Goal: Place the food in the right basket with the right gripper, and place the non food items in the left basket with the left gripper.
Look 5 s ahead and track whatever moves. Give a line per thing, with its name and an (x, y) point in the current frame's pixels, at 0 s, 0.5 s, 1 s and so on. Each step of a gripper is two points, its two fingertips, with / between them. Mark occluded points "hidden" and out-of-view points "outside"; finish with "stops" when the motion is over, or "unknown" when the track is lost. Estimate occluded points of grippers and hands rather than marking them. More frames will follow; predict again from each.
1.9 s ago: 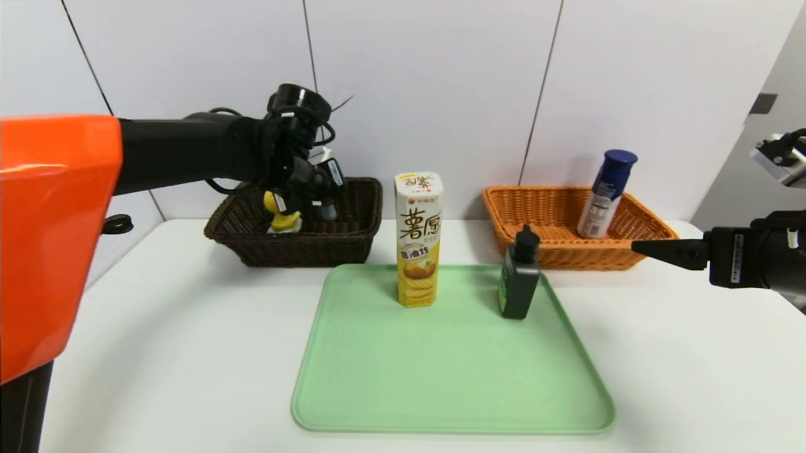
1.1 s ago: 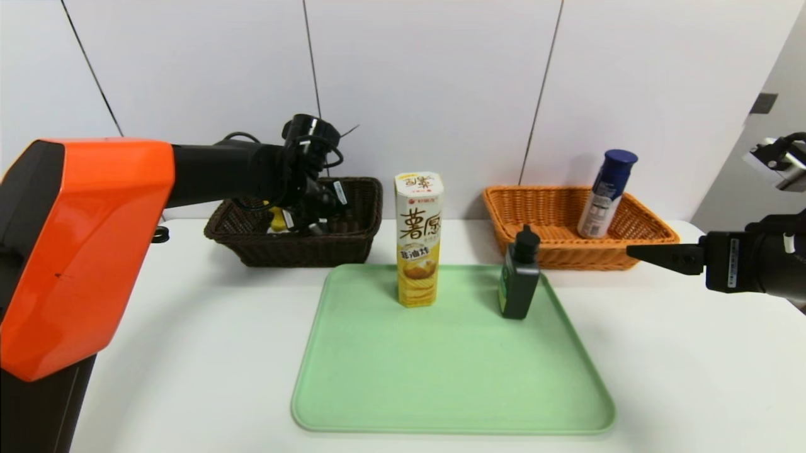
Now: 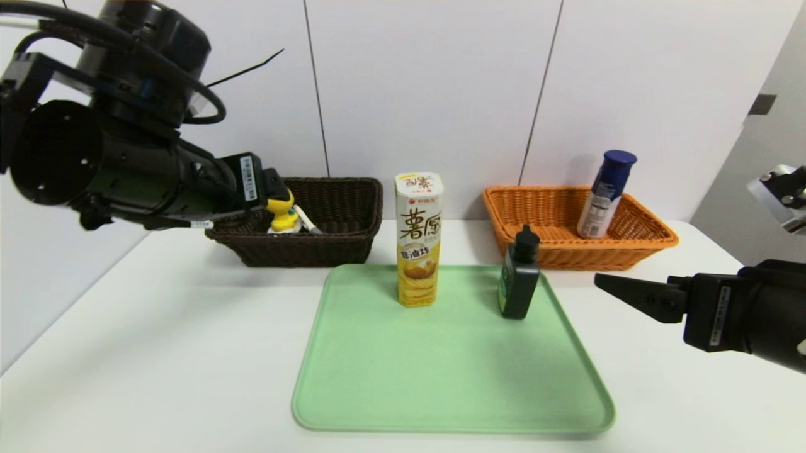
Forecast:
robot's left gripper: (216, 206)/(288, 189) (152, 264)/(240, 251) (126, 285)/(219, 271) (97, 315)/(194, 305) (89, 329)/(187, 320) (89, 331)/(186, 321) (87, 330)/(185, 320) (91, 321)/(189, 317) (95, 323)/(192, 319) (95, 327)/(192, 324) (93, 330)/(190, 327)
robot's right gripper: (612, 283)/(683, 283) (551, 293)/(626, 289) (516, 326)/(590, 311) (452, 345)/(525, 313) (394, 312)/(465, 283) (393, 291)/(457, 271) (396, 281)/(456, 266) (395, 271)/(453, 258) (393, 261)/(450, 251) (387, 249)/(443, 241) (398, 245)/(437, 240)

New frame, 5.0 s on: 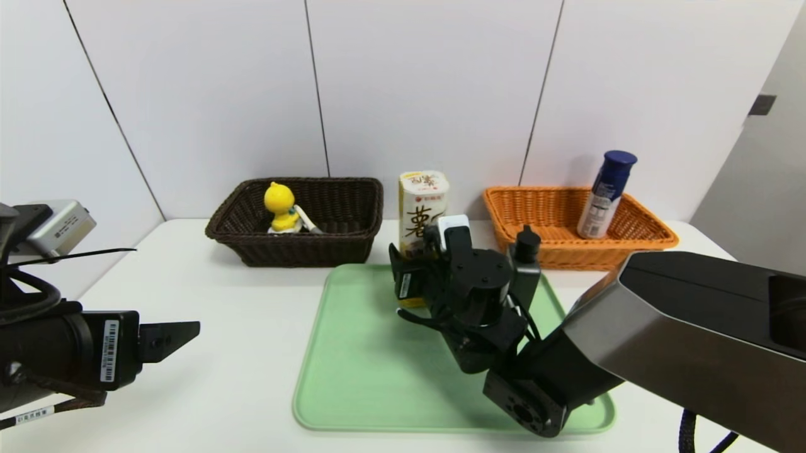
yellow potato chip box: (422, 238) (427, 235) (440, 173) (524, 60) (606, 85) (603, 128) (583, 141) (569, 154) (558, 166) (548, 177) (542, 184)
robot's left gripper: (93, 330)/(190, 327) (94, 330)/(191, 327) (94, 332)/(191, 329) (83, 334)/(181, 330) (67, 334)/(165, 330) (59, 335)/(157, 330) (54, 342)/(151, 337) (49, 345)/(147, 341) (50, 346)/(148, 342) (51, 349)/(149, 346) (63, 338)/(160, 333)
robot's right gripper: (398, 245)/(437, 240) (406, 243)/(431, 239) (413, 189)/(442, 187) (510, 63)/(543, 66) (587, 117)/(617, 121) (571, 145)/(597, 149) (557, 151)/(581, 154) (547, 163)/(570, 164) (537, 172)/(564, 173) (529, 171)/(570, 172) (543, 133)/(594, 132)

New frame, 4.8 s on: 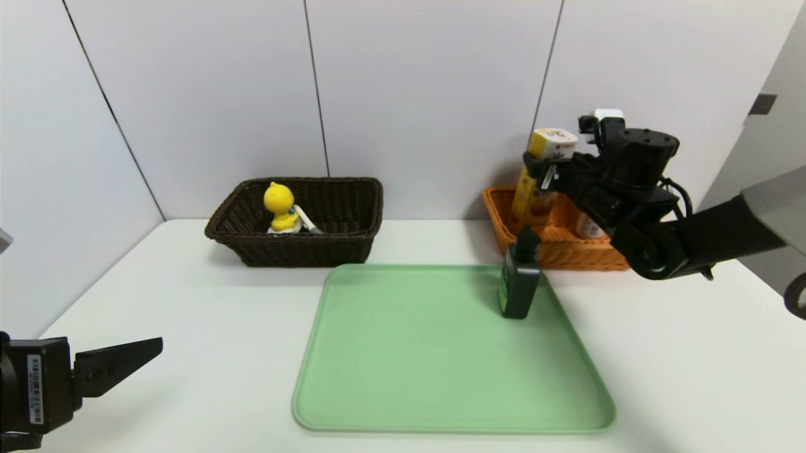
robot's left gripper: (54, 348)/(151, 344) (101, 302)/(194, 305) (230, 264)/(308, 267) (354, 273)/(426, 280) (431, 293)/(508, 304) (486, 299)/(567, 312) (499, 305)/(574, 318) (502, 299)/(573, 312) (494, 286)/(562, 299) (493, 274)/(558, 284) (491, 264)/(554, 273)
robot's right gripper: (533, 154)/(580, 154) (566, 94)/(627, 92) (634, 94)/(711, 90) (681, 164)/(763, 163) (683, 183)/(764, 186) (690, 191)/(769, 197) (689, 195)/(766, 203) (686, 205)/(761, 213) (682, 207)/(756, 215) (675, 211)/(748, 219) (670, 213)/(742, 220)

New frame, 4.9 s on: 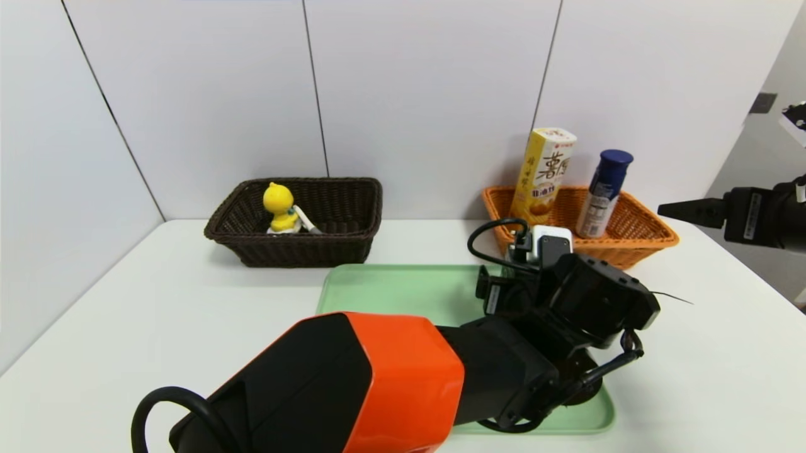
black bottle with green label: (519, 274) (519, 274) (519, 274) (519, 274) (518, 268) (518, 248) hidden hidden (352, 151) (334, 172) (334, 201)
robot's left gripper: (489, 267)/(552, 277) (488, 262)/(550, 272) (482, 258)/(542, 266) (494, 261)/(534, 266) (502, 259)/(522, 262) (507, 235)/(529, 237) (504, 214)/(530, 216) (432, 152)/(457, 151) (340, 144)/(360, 142) (322, 168)/(340, 165) (327, 194)/(343, 193)
robot's right gripper: (671, 212)/(743, 220) (667, 215)/(737, 222) (666, 218)/(736, 225) (664, 218)/(734, 225) (660, 213)/(729, 220) (660, 214)/(729, 221) (659, 232)/(728, 236) (661, 234)/(730, 237) (657, 241)/(725, 244) stops

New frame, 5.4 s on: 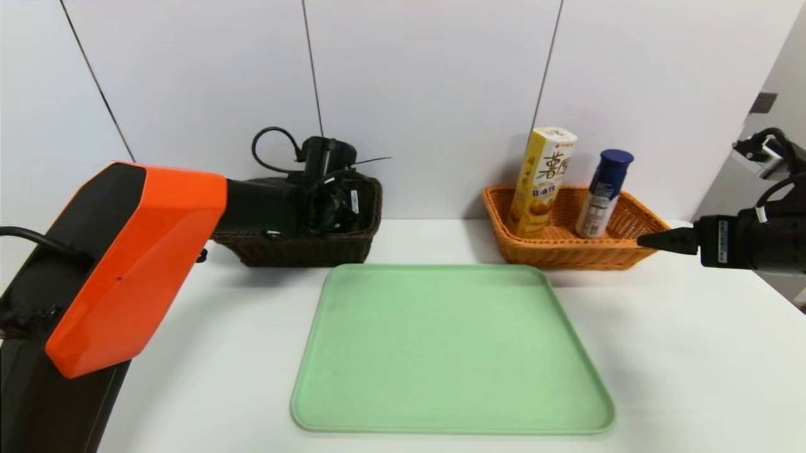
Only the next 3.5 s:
robot's left gripper: (322, 203)/(348, 200) (302, 164)/(345, 161) (178, 110)/(257, 112) outside outside outside outside outside
robot's right gripper: (649, 244)/(716, 247) (652, 237)/(720, 235) (709, 227)/(783, 221) outside outside outside outside outside

